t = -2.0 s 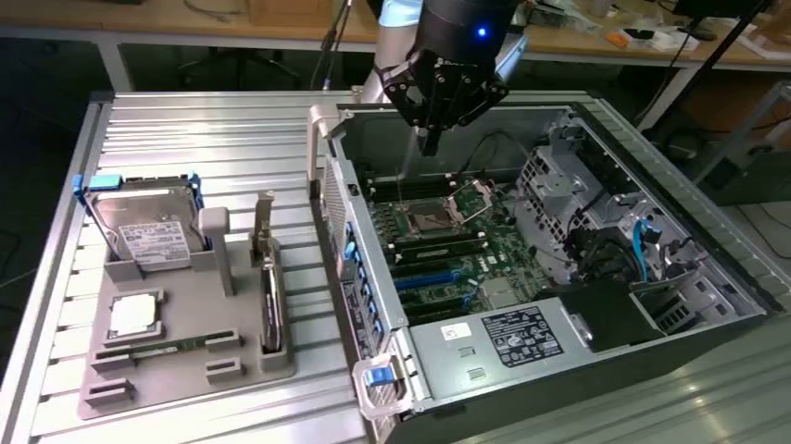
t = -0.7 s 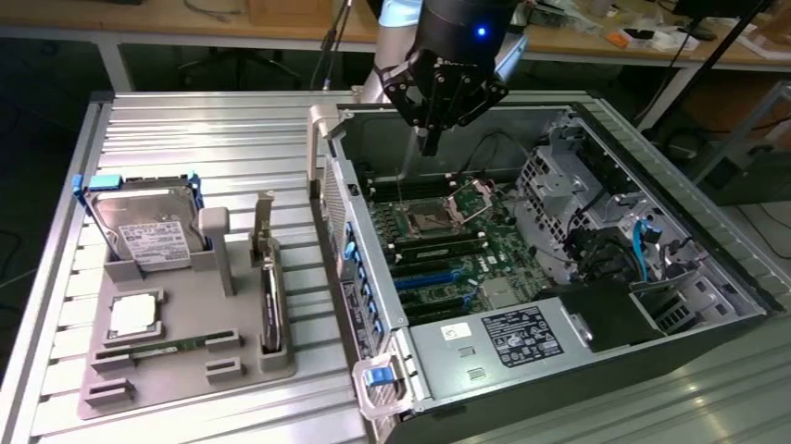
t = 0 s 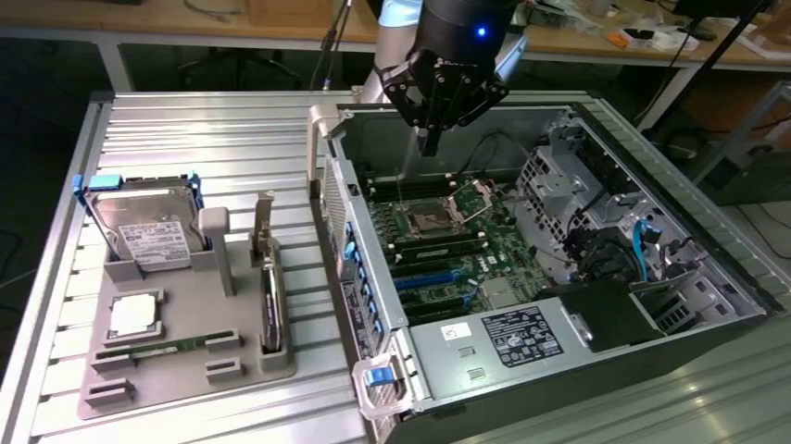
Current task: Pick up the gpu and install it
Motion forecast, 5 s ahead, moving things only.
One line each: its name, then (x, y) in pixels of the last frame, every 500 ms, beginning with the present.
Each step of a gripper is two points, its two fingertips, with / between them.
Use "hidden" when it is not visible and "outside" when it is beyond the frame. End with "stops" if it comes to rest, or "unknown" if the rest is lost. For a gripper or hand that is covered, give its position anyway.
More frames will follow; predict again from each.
gripper: (426, 149)/(425, 149) (426, 149)/(425, 149) (421, 149)/(420, 149) (413, 150)/(413, 150) (405, 151)/(404, 151) (400, 152)/(400, 152) (397, 152)/(396, 152) (394, 152)/(393, 152) (390, 152)/(389, 152) (386, 153)/(385, 153) (382, 153)/(381, 153)

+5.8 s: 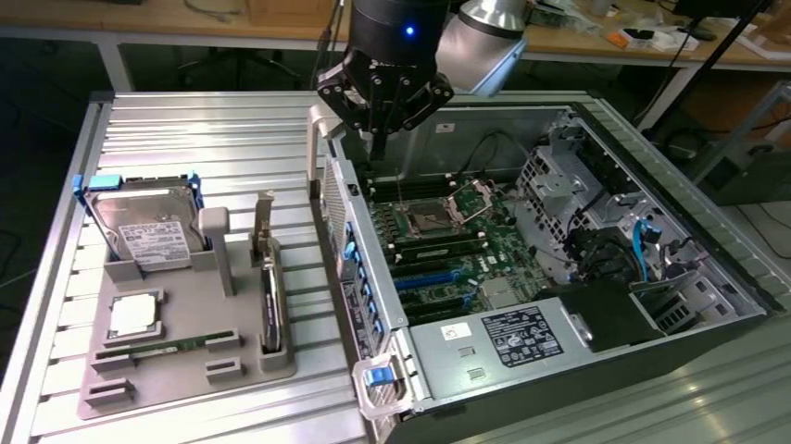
gripper: (375, 153)/(375, 153) (371, 154)/(371, 154) (368, 154)/(367, 154) (364, 154)/(364, 154) (361, 154)/(361, 154) (358, 154)/(358, 154) (354, 155)/(354, 155) (351, 155)/(350, 155) (347, 155)/(346, 155) (341, 155)/(340, 155) (336, 156)/(335, 156)

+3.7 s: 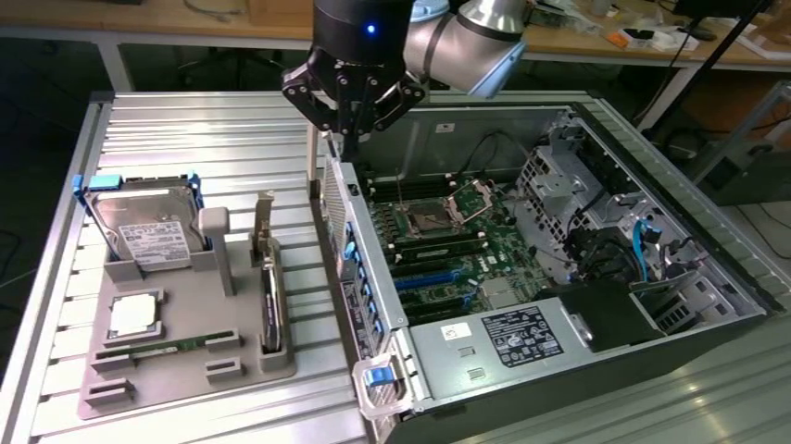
gripper: (349, 155)/(348, 155) (345, 155)/(344, 155) (339, 155)/(338, 155) (334, 156)/(333, 156) (328, 156)/(327, 156) (322, 156)/(322, 156) (317, 157)/(316, 157) (311, 157)/(311, 157) (307, 157)/(306, 157) (302, 157)/(302, 157) (298, 158)/(297, 158)

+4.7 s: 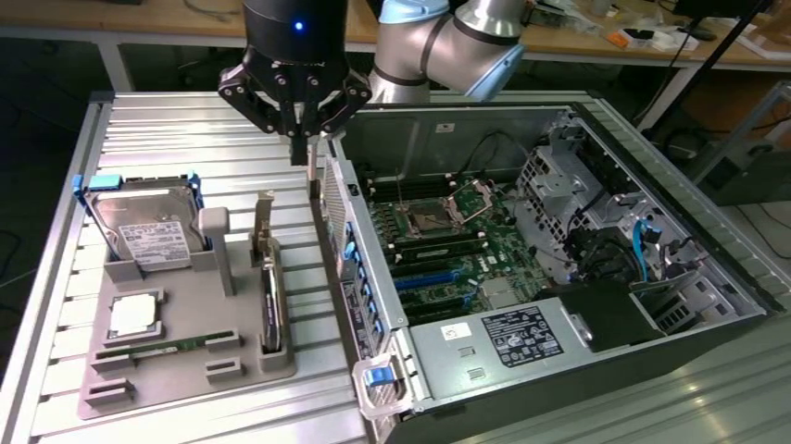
gripper: (301, 157)/(300, 158) (296, 158)/(295, 158) (290, 158)/(289, 158) (283, 158)/(282, 158) (273, 159)/(272, 159) (264, 159)/(264, 159) (254, 160)/(254, 160) (251, 160)/(251, 160) (251, 160)/(251, 160) (251, 160)/(251, 160) (260, 160)/(241, 161)

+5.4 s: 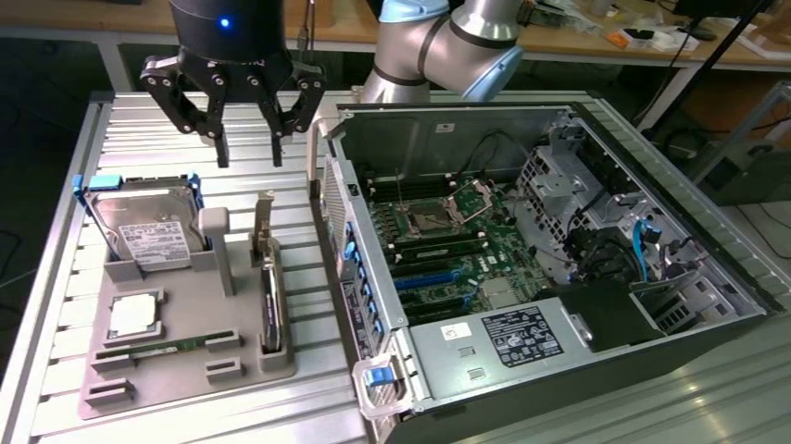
gripper: (268, 160)/(233, 160) (274, 158)/(226, 159) (274, 158)/(226, 159) (275, 162)/(227, 163) (276, 167)/(227, 168) (276, 171)/(227, 173) (277, 178)/(228, 179) (278, 183)/(228, 185) (278, 189)/(229, 191) (279, 196)/(230, 198) (280, 201)/(230, 203)

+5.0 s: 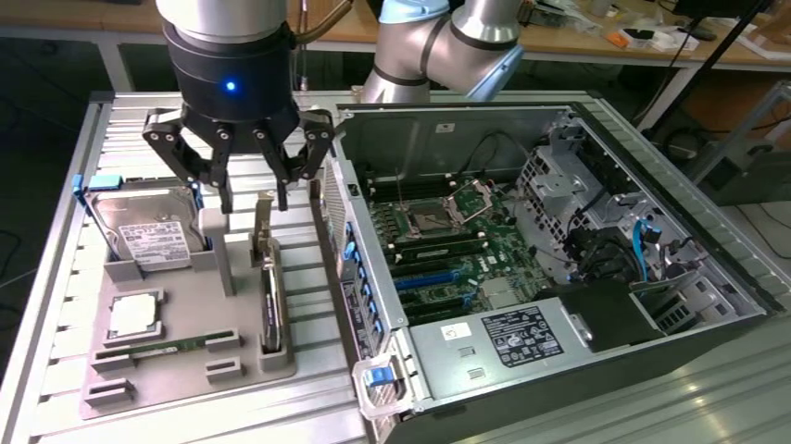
gripper: (280, 201)/(230, 203) (281, 205)/(232, 207) (283, 209)/(234, 211) (286, 213)/(236, 216) (289, 220)/(240, 223) (293, 226)/(244, 229) (295, 231)/(247, 234) (296, 236)/(249, 239) (297, 239)/(249, 242) (297, 243)/(250, 247) (297, 246)/(250, 250)

